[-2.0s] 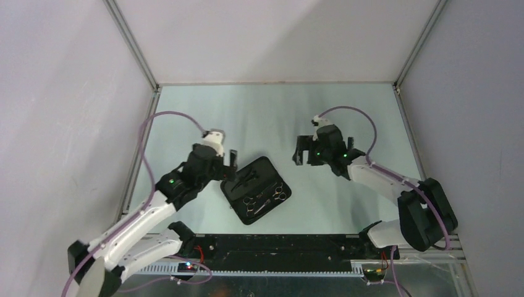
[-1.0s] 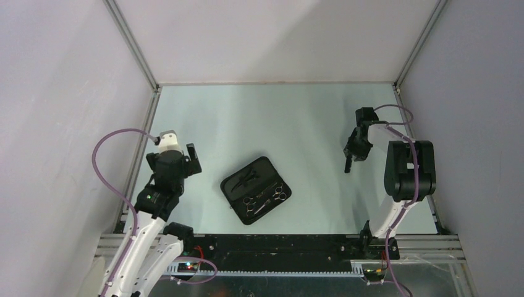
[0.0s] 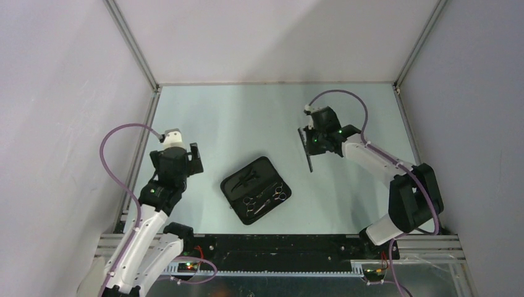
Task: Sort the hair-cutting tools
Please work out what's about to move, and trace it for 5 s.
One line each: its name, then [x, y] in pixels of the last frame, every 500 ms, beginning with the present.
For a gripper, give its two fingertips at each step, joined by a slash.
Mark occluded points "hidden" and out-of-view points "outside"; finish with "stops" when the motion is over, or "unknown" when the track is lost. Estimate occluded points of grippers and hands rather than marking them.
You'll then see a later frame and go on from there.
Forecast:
black comb: [305, 150] [277, 170] [276, 176] [276, 176] [277, 175] [277, 173] [269, 178] [268, 183] [267, 186] [267, 187] hidden
robot's left gripper: [168, 164]/[194, 158] [188, 164]/[212, 163] [232, 156]/[249, 164] [251, 158]/[262, 163] [260, 161]/[260, 161] [239, 160]/[239, 160] [231, 169]/[231, 169] [231, 168]/[231, 168] [230, 169]/[234, 166] [237, 164]/[247, 159] [259, 166]/[269, 162]
robot's right gripper: [308, 151]/[308, 151] [277, 174]/[277, 174] [274, 183]/[274, 183] [277, 181]/[277, 181] [278, 180]/[278, 180] [277, 175]/[277, 175] [264, 181]/[264, 181] [260, 187]/[261, 187] [262, 181]/[273, 183] [276, 178]/[290, 181] [276, 177]/[287, 183]

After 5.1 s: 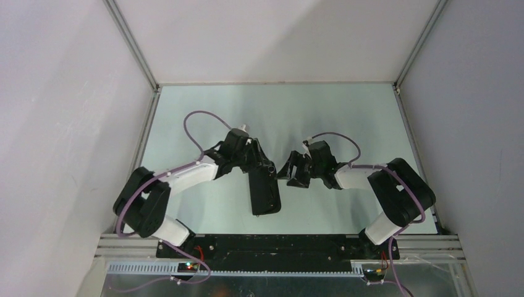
black zippered tool case: [264, 188] [264, 188] [263, 187] [253, 187] [251, 186] [255, 187] [261, 187] [263, 185] stops
robot's left gripper: [261, 167]/[271, 163] [269, 170]/[279, 167] [264, 164]/[275, 161] [244, 176]/[254, 172] [222, 160]/[239, 153] [228, 179]/[244, 171] [251, 173]/[264, 166] [259, 172]/[273, 165] stops
robot's right gripper: [275, 177]/[286, 183] [270, 178]/[279, 183] [275, 183]/[276, 183] [275, 184]/[275, 184] [275, 183]/[276, 184] [272, 182]/[277, 184] [267, 178]/[277, 183] [267, 177]/[277, 182] [274, 176]/[284, 182] [270, 175]/[282, 182] [271, 176]/[279, 180]

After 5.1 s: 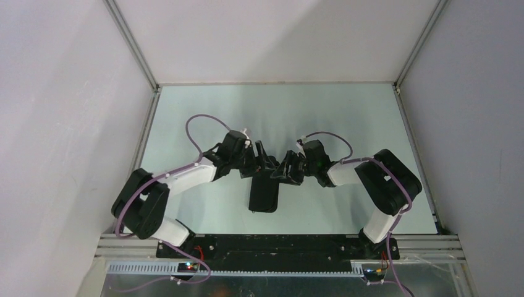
black zippered tool case: [264, 184] [264, 184] [265, 184] [265, 185] [264, 185] [263, 185] [268, 183] [271, 182] [273, 182] stops
robot's left gripper: [260, 172]/[274, 167] [245, 173]/[256, 169] [256, 177]/[261, 176] [254, 178]/[265, 175] [248, 180]/[260, 176] [251, 181]/[259, 178] [256, 180]/[263, 177] [259, 180]/[266, 176] stops
robot's right gripper: [271, 176]/[279, 180] [272, 176]/[278, 180] [270, 176]/[277, 180] [272, 177]/[275, 179] [269, 177]/[272, 178] [267, 176]/[271, 177] [277, 164]/[287, 164] [281, 222]/[288, 216] [275, 216]/[282, 210] [271, 214]/[277, 208] [275, 209]/[275, 209]

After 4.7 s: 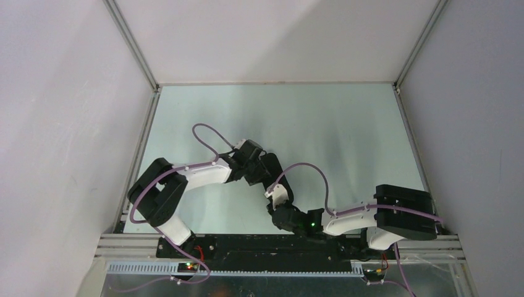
black zippered tool case: [277, 180] [278, 180] [280, 180] [280, 180] [280, 180] [269, 180] [262, 179] stops
robot's left gripper: [263, 181]/[270, 176] [264, 180]/[271, 176] [265, 181]/[272, 177] [265, 181]/[273, 177] [265, 181]/[272, 178] [257, 174]/[268, 173] [216, 175]/[236, 166] [231, 197]/[242, 186] [242, 194]/[243, 194] [241, 194]/[241, 194] [231, 183]/[231, 183]
robot's right gripper: [272, 212]/[275, 209] [278, 213]/[278, 213] [288, 216]/[288, 216] [292, 212]/[292, 212] [303, 200]/[303, 200] [287, 205]/[287, 205] [257, 205]/[257, 205] [250, 203]/[250, 203] [251, 203]/[251, 203] [280, 190]/[280, 190] [290, 190]/[290, 190]

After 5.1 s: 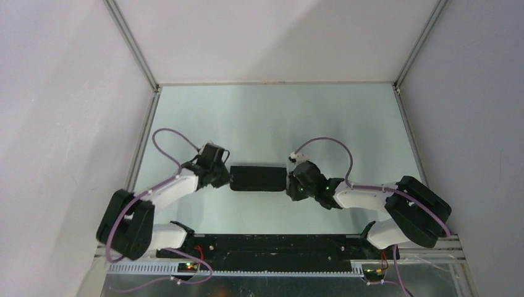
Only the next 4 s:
black zippered tool case: [258, 178] [257, 174] [255, 171] [257, 169] [259, 168] [262, 165] stops
robot's left gripper: [229, 180]/[230, 180] [227, 168]/[244, 159] [246, 191]/[256, 184] [256, 186]/[256, 186] [254, 187]/[254, 187] [242, 176]/[256, 173] [203, 134]/[225, 126] [129, 153]/[154, 138] [111, 183]/[136, 166]
robot's right gripper: [288, 192]/[288, 192] [264, 203]/[264, 203] [257, 199]/[257, 199] [265, 197]/[265, 197] [299, 183]/[299, 183] [318, 158]/[337, 162] [365, 141]/[390, 150] [392, 149]/[421, 161] [392, 152]/[421, 163]

